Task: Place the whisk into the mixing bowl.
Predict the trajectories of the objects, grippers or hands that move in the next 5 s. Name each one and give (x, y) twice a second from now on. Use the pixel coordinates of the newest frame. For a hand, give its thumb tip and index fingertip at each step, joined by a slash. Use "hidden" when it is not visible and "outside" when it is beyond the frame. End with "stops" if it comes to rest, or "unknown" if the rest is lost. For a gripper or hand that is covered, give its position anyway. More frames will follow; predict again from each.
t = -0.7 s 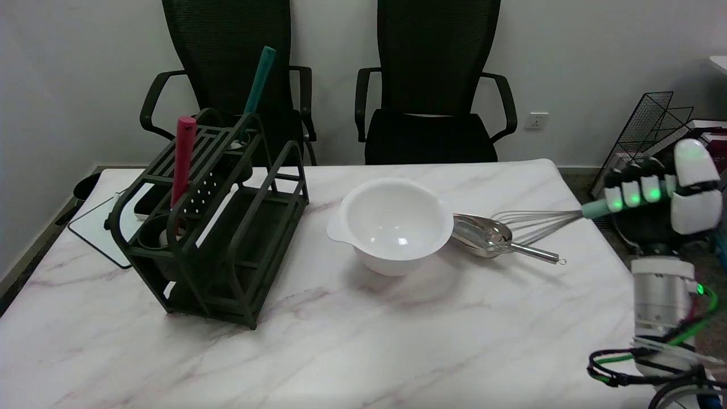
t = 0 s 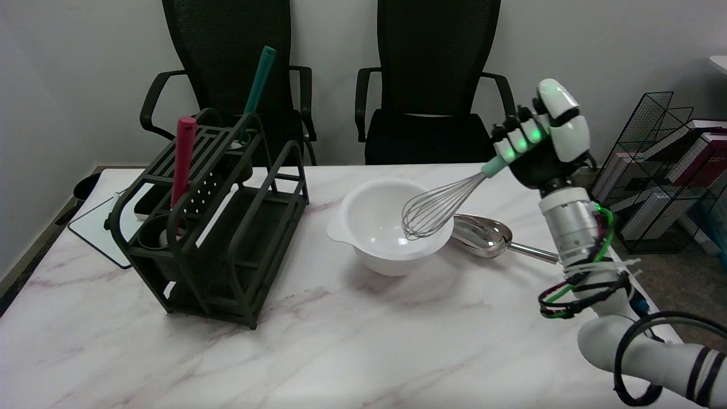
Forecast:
whisk with mint green handle: (468, 187) (451, 190) (435, 192) (418, 194) (421, 203) (423, 209) (424, 212) stops
five-fingered robot hand: (544, 83)/(549, 128) (516, 87)/(522, 131) (487, 92)/(496, 134) (459, 97)/(469, 136) (455, 110)/(466, 148) (453, 121)/(464, 157) (453, 128)/(461, 162) (453, 135)/(451, 156) (465, 137)/(454, 136) (492, 133)/(485, 122) (518, 129)/(516, 108)

